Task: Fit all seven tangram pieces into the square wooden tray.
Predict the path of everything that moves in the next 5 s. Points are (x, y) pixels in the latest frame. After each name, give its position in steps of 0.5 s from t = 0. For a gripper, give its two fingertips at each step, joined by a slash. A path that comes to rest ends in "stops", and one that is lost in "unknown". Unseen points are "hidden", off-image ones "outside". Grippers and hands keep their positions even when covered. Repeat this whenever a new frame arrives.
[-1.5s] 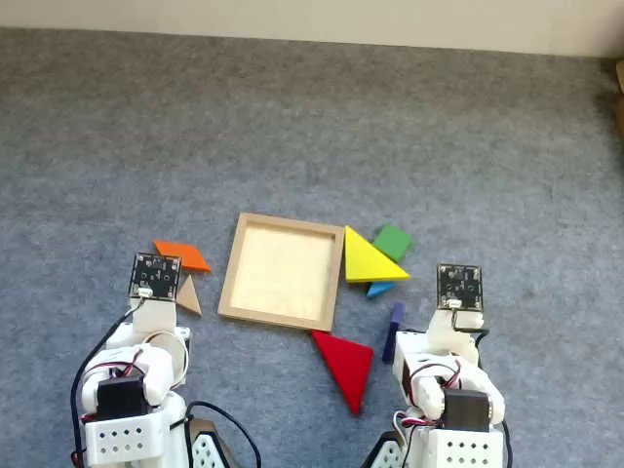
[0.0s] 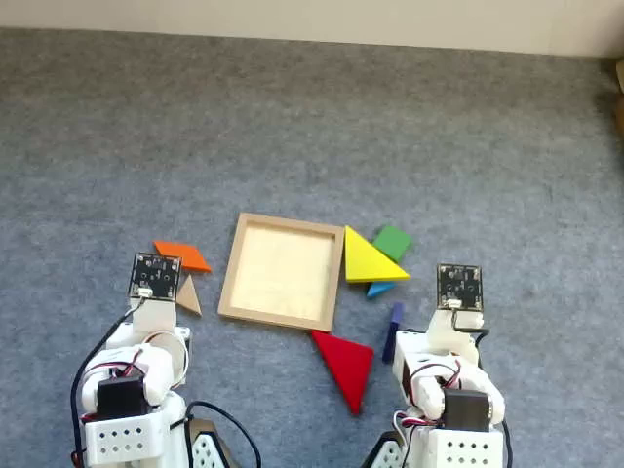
right gripper: (432, 365)/(442, 366) (432, 365)/(442, 366) (432, 365)/(442, 366) (432, 365)/(442, 366) (428, 364)/(438, 365) (452, 346)/(462, 347) (404, 350)/(419, 346) (357, 353)/(376, 345) (329, 358)/(364, 343) (332, 368)/(381, 350) (343, 364)/(389, 345)

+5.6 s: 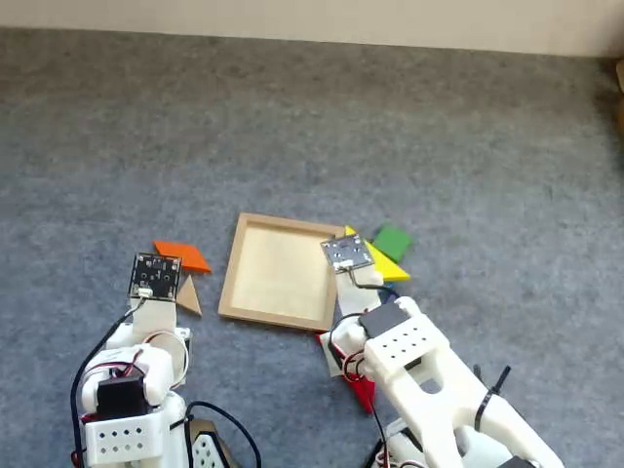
large red triangle: (354, 364) (351, 377) (350, 383) (350, 387) (350, 387) (350, 387) (350, 387) (351, 384) (347, 359) (346, 350) (345, 347)
right gripper: (341, 365)/(386, 347) (336, 377)/(374, 362) (335, 384)/(370, 370) (333, 389)/(365, 376) (333, 390)/(363, 378) (333, 390)/(363, 378) (333, 390)/(363, 378) (335, 388)/(364, 376) (333, 365)/(363, 354) (332, 357)/(362, 346) (331, 354)/(362, 343)

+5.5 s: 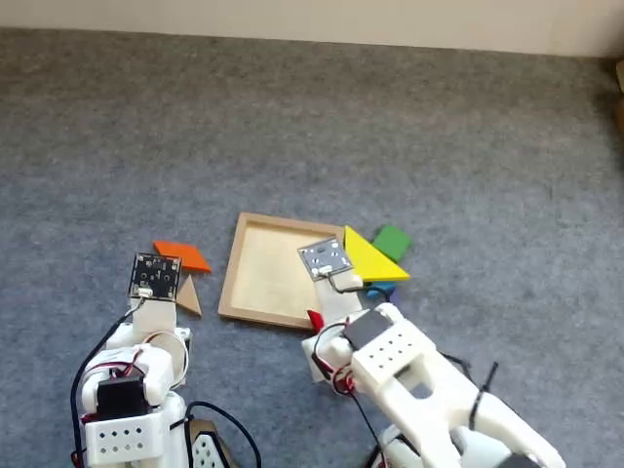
large red triangle: (345, 343) (345, 339) (345, 335) (348, 326) (344, 291) (318, 268) (312, 268) (326, 273) (328, 265) (319, 281) (318, 286)
square wooden tray: (283, 271) (282, 271) (282, 271) (279, 271) (278, 271) (278, 271) (283, 275) (293, 282) (298, 285) stops
left gripper: (161, 359)/(171, 359) (161, 359)/(171, 359) (161, 359)/(171, 359) (161, 359)/(171, 359) (161, 359)/(171, 359) (161, 359)/(171, 359) (152, 360)/(162, 359) (137, 361)/(147, 360) stops
right gripper: (331, 350)/(362, 339) (330, 346)/(361, 336) (330, 343)/(360, 332) (334, 332)/(365, 323) (331, 298)/(363, 288) (305, 274)/(336, 265) (299, 275)/(329, 266) (314, 280)/(343, 271) (316, 269)/(345, 258) (304, 286)/(332, 275) (301, 292)/(330, 279)

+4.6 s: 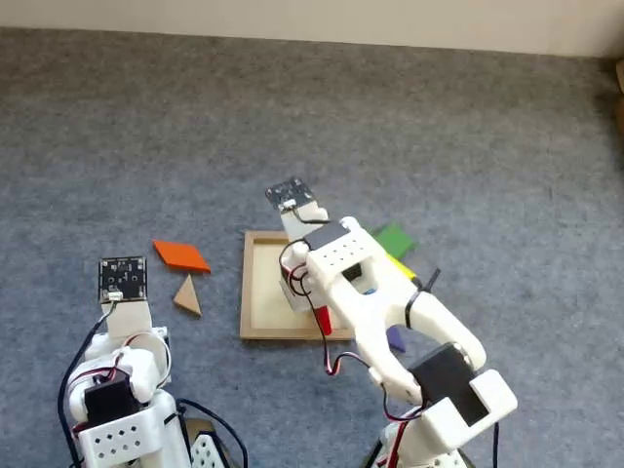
large red triangle: (317, 286) (318, 286) (326, 284) stops
small blue triangle: (378, 285) hidden hidden hidden hidden hidden (378, 285) (379, 286) (382, 291) (387, 296) (390, 299)
purple triangle: (388, 324) (388, 324) (388, 324) (388, 324) (388, 324) (388, 324) (388, 324) (388, 324) (389, 327) (392, 334) (394, 338)
right gripper: (301, 292)/(330, 280) (300, 292)/(330, 279) (312, 278)/(341, 268) (313, 267)/(345, 256) (320, 260)/(354, 250) (330, 255)/(364, 245) (341, 250)/(375, 241) (351, 252)/(388, 242) (354, 262)/(392, 250) (359, 263)/(389, 253) (364, 256)/(389, 247)

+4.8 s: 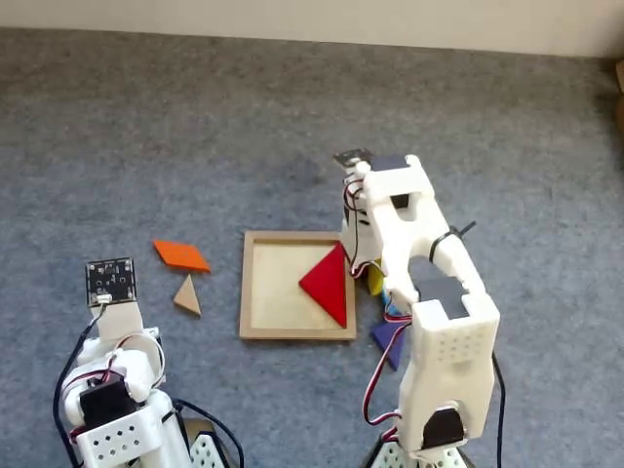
large yellow triangle: (380, 263) (382, 243) (311, 254) (295, 264) (295, 265) (299, 265) (299, 266) (296, 266) (295, 266) (294, 264) (292, 261)
right gripper: (363, 264)/(388, 255) (366, 243)/(390, 235) (297, 260)/(320, 249) (279, 272)/(300, 258) (279, 272)/(300, 258) (286, 275)/(310, 261) (289, 265)/(318, 251) (298, 237)/(328, 224) (303, 257)/(331, 245) (306, 271)/(333, 259) (306, 260)/(333, 248)

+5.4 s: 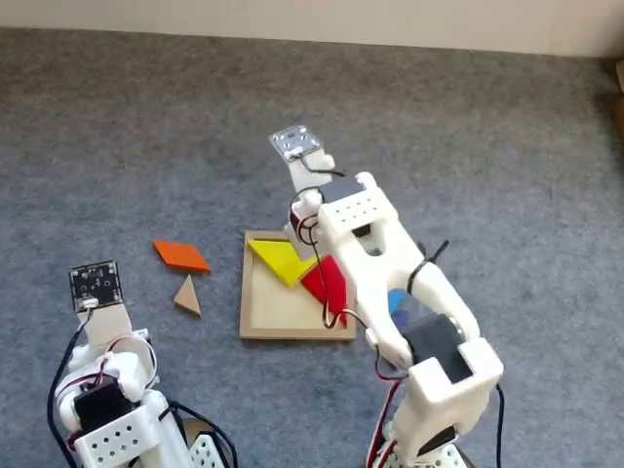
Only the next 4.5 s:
right gripper: (305, 251)/(332, 240) (309, 253)/(336, 242) (313, 255)/(339, 245) (318, 263)/(343, 252) (342, 246)/(372, 237) (359, 239)/(396, 230) (362, 249)/(405, 238) (365, 247)/(406, 238) (373, 237)/(405, 231) (371, 230)/(404, 224)

